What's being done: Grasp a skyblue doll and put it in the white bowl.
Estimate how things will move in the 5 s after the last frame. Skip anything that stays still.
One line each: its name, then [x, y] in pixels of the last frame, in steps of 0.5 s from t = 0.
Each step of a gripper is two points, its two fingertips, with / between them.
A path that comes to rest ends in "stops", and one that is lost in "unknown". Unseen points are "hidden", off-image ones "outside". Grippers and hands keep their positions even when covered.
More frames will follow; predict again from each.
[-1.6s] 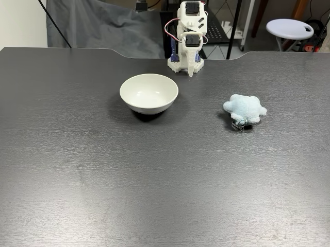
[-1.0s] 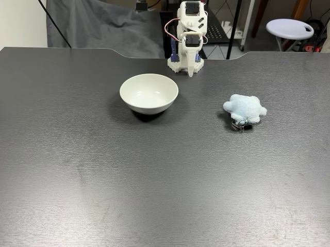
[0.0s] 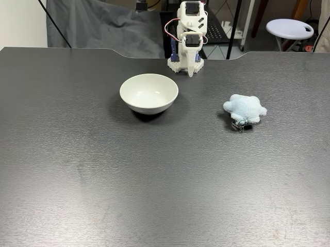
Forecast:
gripper: [190, 77]/[190, 77] [190, 77]/[190, 77] [190, 78]/[190, 77] [192, 82]/[192, 81] [219, 20]/[220, 17] [247, 26]/[250, 25] [258, 35]/[262, 34] [241, 62]/[245, 63] [239, 64]/[243, 65] [223, 73]/[249, 87] [230, 76]/[268, 88]

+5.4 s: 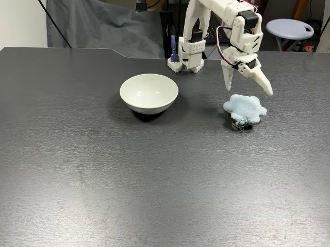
sky-blue plush doll: [245, 109] [245, 109] [245, 109] [245, 109] [244, 110] [243, 110] [242, 110] [241, 111] [241, 111] [239, 111] [221, 102]
gripper: [231, 86]/[267, 103] [235, 92]/[272, 107] [238, 92]/[276, 106] [232, 98]/[266, 116] [231, 98]/[269, 113] [230, 101]/[268, 116] [224, 107]/[262, 122] [224, 107]/[264, 119] [223, 106]/[262, 116] [223, 110]/[250, 116] [230, 105]/[244, 106]

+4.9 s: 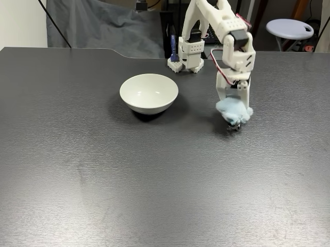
sky-blue plush doll: [234, 110] [168, 70] [155, 77] [143, 84] [145, 88] [149, 92] [145, 97] [142, 100] stops
gripper: [229, 112]/[242, 114] [164, 79]/[166, 78] [139, 86]/[134, 89] [140, 86]/[134, 89] [148, 90]/[144, 94] [155, 87]/[147, 101] [151, 77]/[141, 81] outside [198, 38]/[199, 17] [194, 70]/[194, 69] [188, 80]/[188, 79]

